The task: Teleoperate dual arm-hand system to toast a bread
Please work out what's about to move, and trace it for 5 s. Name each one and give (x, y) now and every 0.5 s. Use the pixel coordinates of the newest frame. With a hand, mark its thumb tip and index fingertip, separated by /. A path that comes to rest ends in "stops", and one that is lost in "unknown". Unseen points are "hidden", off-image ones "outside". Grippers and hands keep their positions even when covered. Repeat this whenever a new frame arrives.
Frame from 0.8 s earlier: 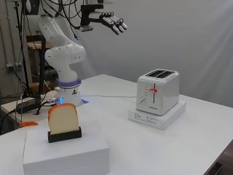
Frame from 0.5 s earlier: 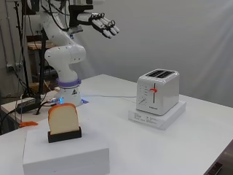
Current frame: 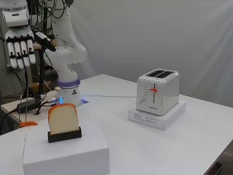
slice of bread: (64, 121) (64, 121) (73, 105) (83, 90) (104, 64) (147, 64) (159, 65) (162, 65) (164, 66) (165, 71) (164, 75)
five-fingered robot hand: (55, 50)/(33, 63) (80, 68)/(72, 87) (83, 69)/(78, 81) (86, 69)/(84, 74) (102, 58)/(104, 58) (144, 57)/(152, 59) (155, 59)/(164, 61) (159, 60)/(168, 61) (160, 61)/(170, 62) (160, 64)/(170, 66) (167, 61)/(177, 61)

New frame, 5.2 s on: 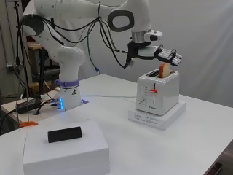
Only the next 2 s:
slice of bread: (165, 76) (165, 76) (165, 76) (164, 81) (164, 84)
red toaster lever: (153, 91) (153, 91) (153, 92) (153, 99) (153, 103)
five-fingered robot hand: (171, 59)/(181, 58) (153, 83)/(163, 91) (155, 90)/(169, 101) (154, 97)/(168, 108) (154, 101)/(167, 112)

